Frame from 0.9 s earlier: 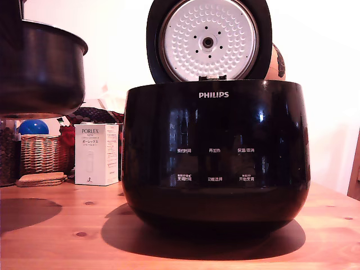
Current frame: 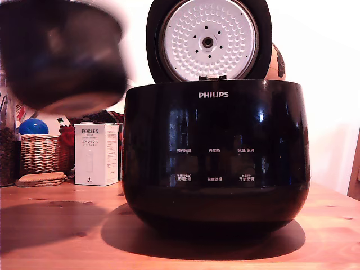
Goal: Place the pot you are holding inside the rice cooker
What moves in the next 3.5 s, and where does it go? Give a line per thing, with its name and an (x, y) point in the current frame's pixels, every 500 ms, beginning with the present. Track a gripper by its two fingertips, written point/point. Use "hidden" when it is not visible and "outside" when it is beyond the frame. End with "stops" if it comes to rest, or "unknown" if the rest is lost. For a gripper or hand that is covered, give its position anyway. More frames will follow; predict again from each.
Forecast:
dark metal inner pot: (61, 56) (131, 44) (193, 45) (206, 72) (209, 95) (210, 105) (210, 112) (210, 120)
black robot gripper: (40, 29)/(46, 25) (118, 21)/(123, 16) (187, 31)/(190, 25) (194, 64)/(198, 58) (191, 85)/(196, 79) (182, 68)/(188, 61) (171, 42)/(179, 35) (161, 16)/(170, 8)

